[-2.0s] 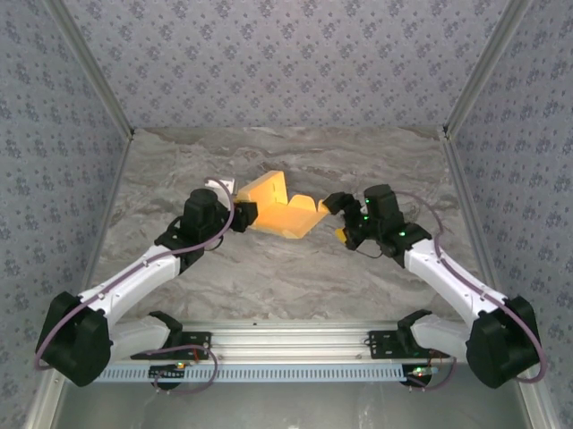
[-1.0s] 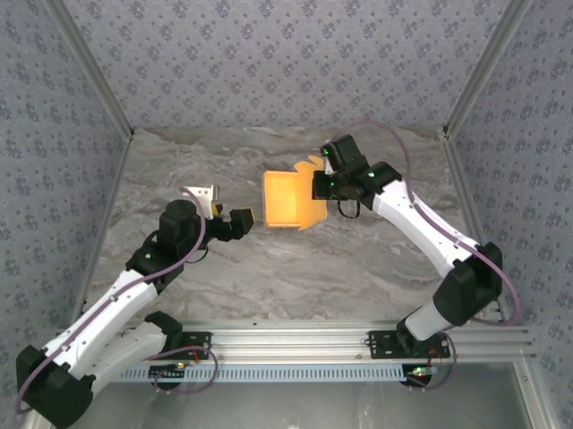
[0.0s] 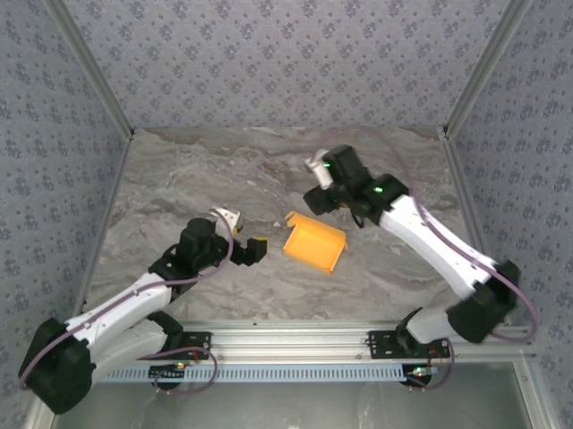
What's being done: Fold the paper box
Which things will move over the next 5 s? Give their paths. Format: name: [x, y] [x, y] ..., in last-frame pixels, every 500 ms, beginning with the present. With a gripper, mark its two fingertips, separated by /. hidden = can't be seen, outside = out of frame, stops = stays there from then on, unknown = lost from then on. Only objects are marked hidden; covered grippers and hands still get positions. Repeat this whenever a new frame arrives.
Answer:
orange paper box: [315, 242] [315, 240] [317, 238] [318, 235] [319, 232] [319, 230] [318, 229] [321, 228] [325, 228] [325, 226] [319, 223]
robot's left gripper: [241, 225]/[266, 236] [269, 206]/[292, 221] [285, 206]/[300, 218] [293, 206]/[301, 211] [296, 208]/[304, 213] [284, 209]/[298, 215] [288, 212]/[298, 216] [297, 213]/[303, 215] [298, 213]/[304, 214] [299, 212]/[303, 213] [291, 208]/[293, 209]
robot's right gripper: [313, 195]/[334, 180] [340, 241]/[363, 240] [346, 238]/[356, 238] [344, 234]/[350, 234] [336, 228]/[343, 229] [338, 223]/[356, 223] [346, 219]/[354, 219] [340, 219]/[345, 219] [342, 221]/[348, 222] [346, 227]/[359, 228] [352, 216]/[364, 222]

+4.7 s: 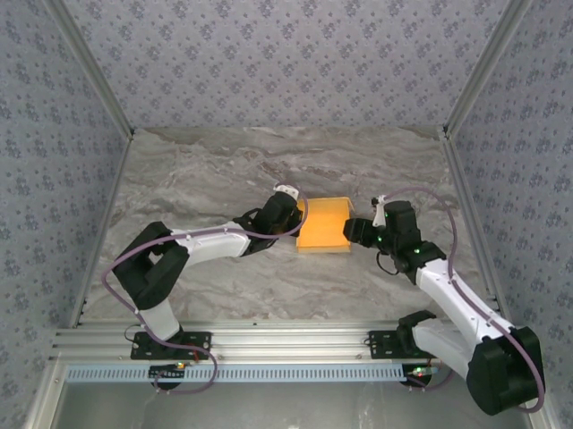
orange paper box: [324, 224] [316, 222] [313, 222] [307, 223] [307, 230] [307, 233] [307, 236] [310, 239] [312, 238] stops
robot's left gripper: [294, 210]/[298, 211] [287, 206]/[290, 206] [288, 204]/[291, 205] [288, 200]/[292, 201] [285, 215]/[290, 216] [285, 221]/[298, 224] [276, 217]/[295, 221] [248, 208]/[272, 208] [267, 213]/[286, 213] [255, 202]/[277, 194] [261, 202]/[280, 190]
robot's right gripper: [347, 225]/[362, 227] [355, 204]/[366, 215] [338, 197]/[348, 214] [328, 205]/[335, 217] [329, 212]/[337, 222] [330, 221]/[337, 229] [334, 223]/[340, 229] [335, 223]/[343, 231] [329, 217]/[339, 235] stops

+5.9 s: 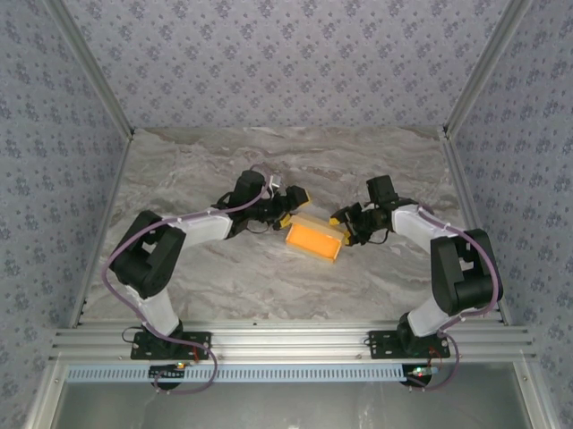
orange paper box: [316, 237] [314, 239] [312, 241] [306, 245] [299, 244] [291, 241] [292, 237] [290, 230] [290, 228] [294, 226] [300, 225]
robot's left gripper: [297, 215]/[311, 199] [288, 232]/[303, 223] [279, 237]/[295, 232] [269, 243]/[288, 240] [264, 242]/[280, 236] [264, 240]/[273, 234] [265, 237]/[268, 233] [265, 233]/[266, 230] [265, 233]/[267, 229] [249, 222]/[264, 216] [257, 231]/[274, 260]
robot's right gripper: [331, 223]/[338, 236] [335, 220]/[347, 231] [340, 223]/[353, 233] [336, 242]/[349, 245] [331, 242]/[342, 244] [327, 236]/[338, 239] [314, 237]/[326, 242] [310, 227]/[320, 233] [302, 227]/[309, 232] [306, 226]/[313, 234] [315, 224]/[320, 235]

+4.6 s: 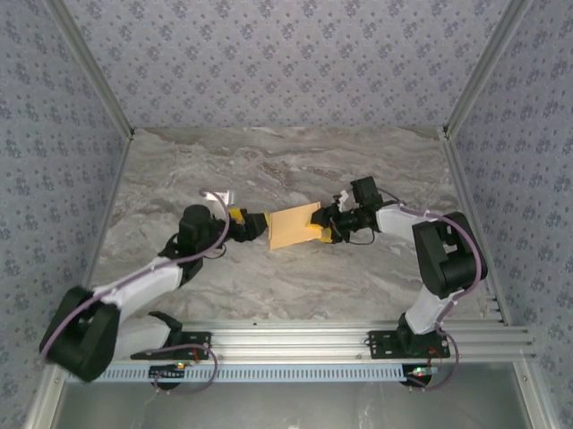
orange paper box: [295, 225] [301, 225] [303, 227] [305, 226] [306, 226] [305, 228] [305, 230] [301, 233] [295, 238] [294, 240] [291, 242]
robot's left gripper: [245, 210]/[266, 212] [259, 232]/[274, 263] [272, 235]/[278, 259] [277, 230]/[282, 245] [279, 226]/[285, 240] [278, 218]/[288, 242] [282, 223]/[288, 239] [277, 219]/[283, 236] [269, 235]/[275, 252] [269, 239]/[273, 255] [267, 239]/[271, 254]
robot's right gripper: [308, 226]/[314, 234] [315, 224]/[321, 235] [314, 225]/[320, 236] [316, 226]/[321, 237] [318, 225]/[323, 237] [313, 230]/[318, 242] [312, 228]/[318, 240] [316, 224]/[329, 247] [328, 222]/[340, 242] [324, 203]/[337, 221] [303, 218]/[316, 229]

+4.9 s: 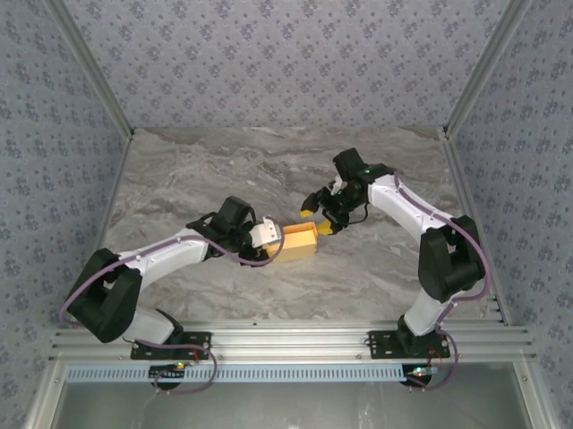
robot's left gripper: [267, 239]/[272, 254] [267, 239]/[271, 254] [266, 239]/[271, 254] [267, 238]/[271, 254] [268, 234]/[273, 250] [269, 232]/[274, 248] [271, 232]/[275, 248] [272, 232]/[276, 247] [273, 232]/[277, 247] [274, 230]/[279, 250] [261, 212]/[274, 243]
robot's right gripper: [303, 216]/[317, 228] [305, 222]/[316, 232] [304, 225]/[314, 233] [306, 231]/[315, 239] [307, 230]/[314, 237] [306, 224]/[314, 232] [304, 223]/[315, 234] [304, 221]/[314, 231] [309, 223]/[318, 231] [312, 230]/[320, 237] [313, 228]/[324, 239]

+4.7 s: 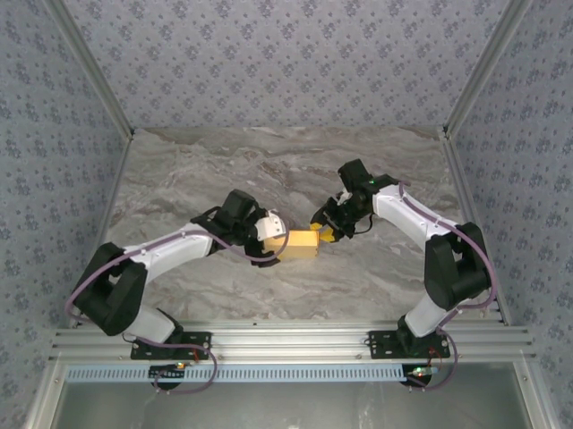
orange paper box: [291, 245] [290, 242] [290, 241] [289, 241] [289, 241] [289, 241] [289, 240] [295, 232] stops
robot's left gripper: [272, 223]/[280, 253] [248, 208]/[266, 237] [207, 216]/[238, 218] [203, 238]/[230, 227] [207, 241]/[233, 227] [215, 241]/[239, 226] [231, 238]/[249, 223] [239, 223]/[256, 212] [260, 206]/[273, 198] [271, 210]/[279, 205] [272, 212]/[280, 207]
robot's right gripper: [312, 229]/[320, 237] [314, 225]/[327, 239] [310, 198]/[331, 192] [301, 252]/[300, 216] [298, 251]/[295, 221] [299, 249]/[297, 230] [299, 243]/[298, 230] [304, 236]/[307, 223] stops

